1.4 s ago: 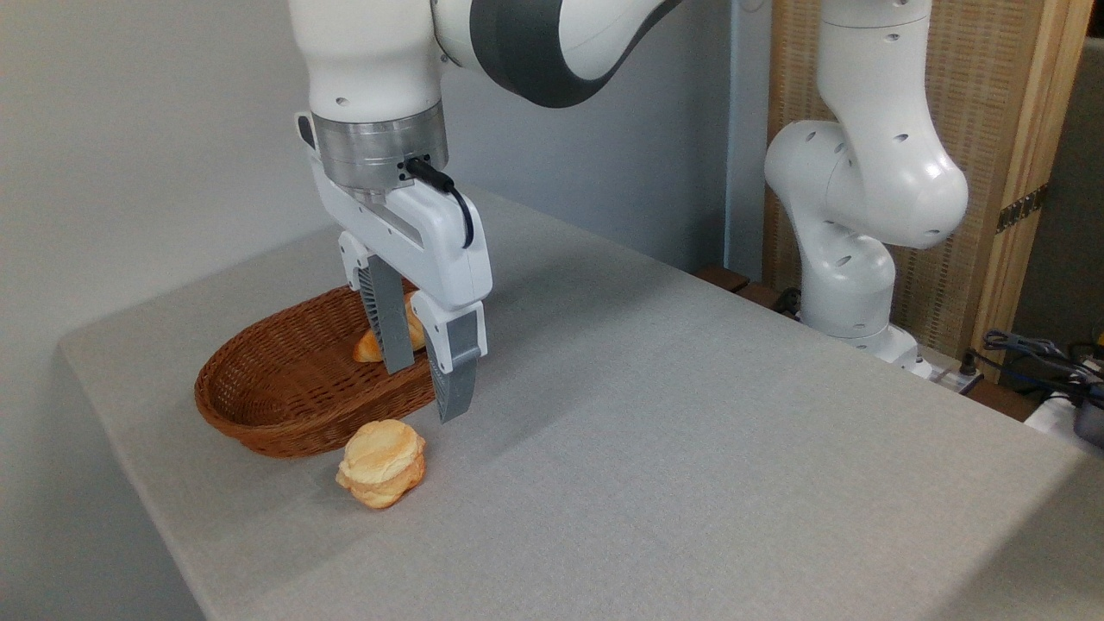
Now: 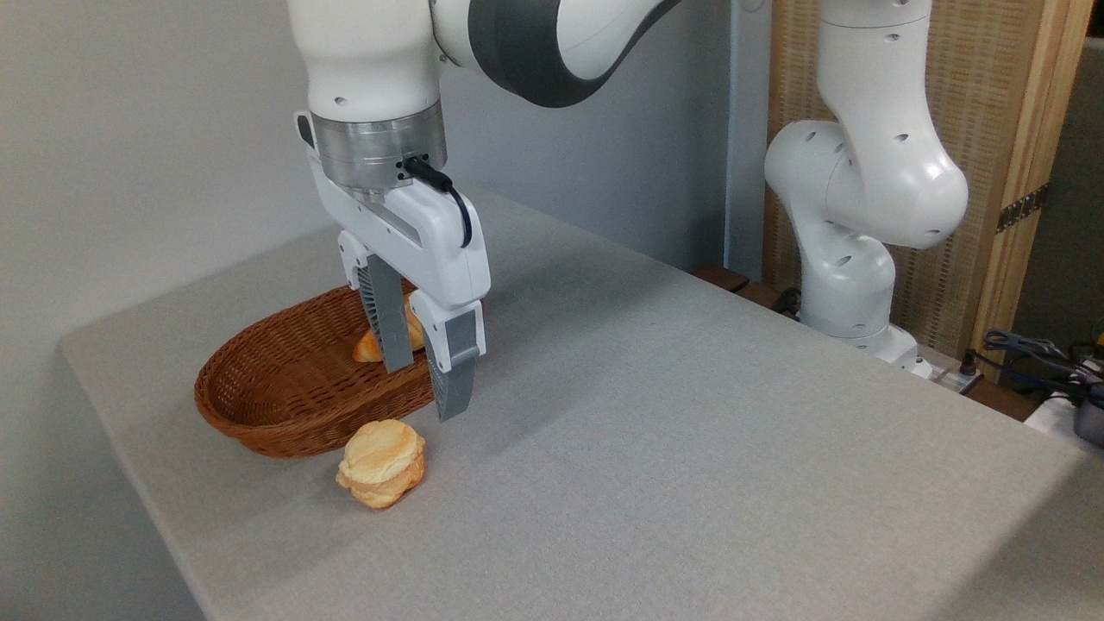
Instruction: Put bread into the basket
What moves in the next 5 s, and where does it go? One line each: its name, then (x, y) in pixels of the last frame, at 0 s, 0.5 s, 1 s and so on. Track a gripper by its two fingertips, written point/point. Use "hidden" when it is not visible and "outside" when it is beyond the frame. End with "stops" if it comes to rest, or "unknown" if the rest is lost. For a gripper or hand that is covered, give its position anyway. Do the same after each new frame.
round golden bread roll: (381, 462) (381, 462) (381, 462) (381, 462) (381, 462) (381, 462) (381, 462) (381, 467) (379, 471) (371, 462) (365, 417)
white gripper with gray fingers: (400, 369)/(454, 417) (400, 369)/(454, 417) (399, 370)/(452, 419) (388, 383)/(439, 434) (367, 413)/(416, 467) (356, 438)/(404, 492) (361, 454)/(409, 507) (364, 462)/(404, 502) (365, 468)/(395, 492) (351, 453)/(381, 477) (329, 406)/(356, 431)

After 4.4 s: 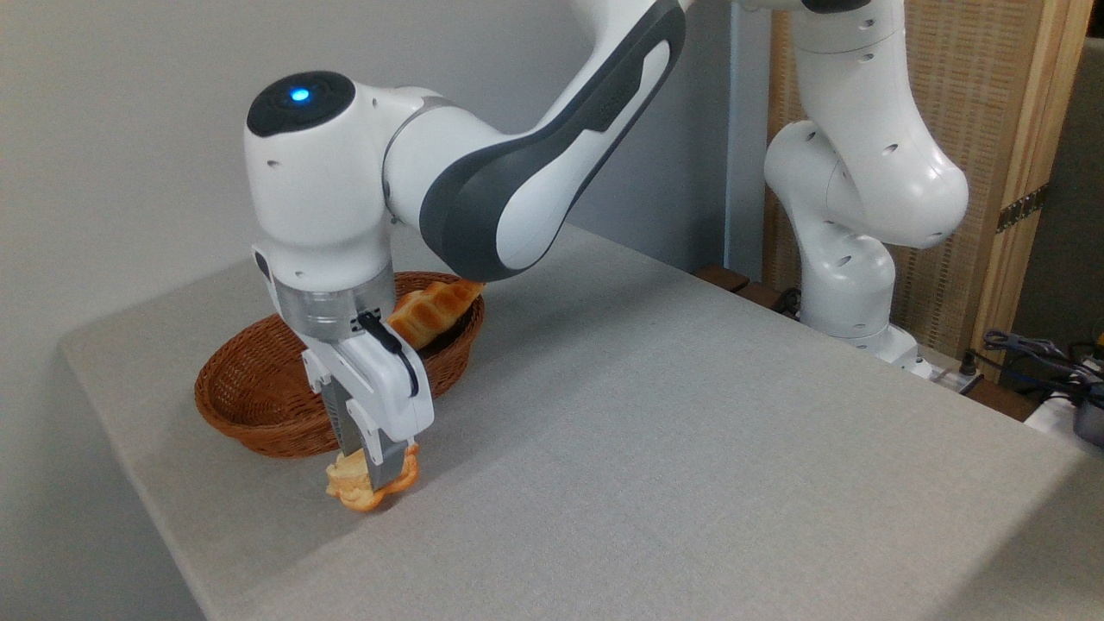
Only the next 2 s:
round golden bread roll: (373, 471) (366, 426) (360, 382) (347, 363) (340, 362)
white gripper with gray fingers: (355, 462)/(386, 486) (334, 416)/(361, 440) (312, 369)/(336, 394) (312, 359)/(344, 402) (343, 391)/(391, 443)

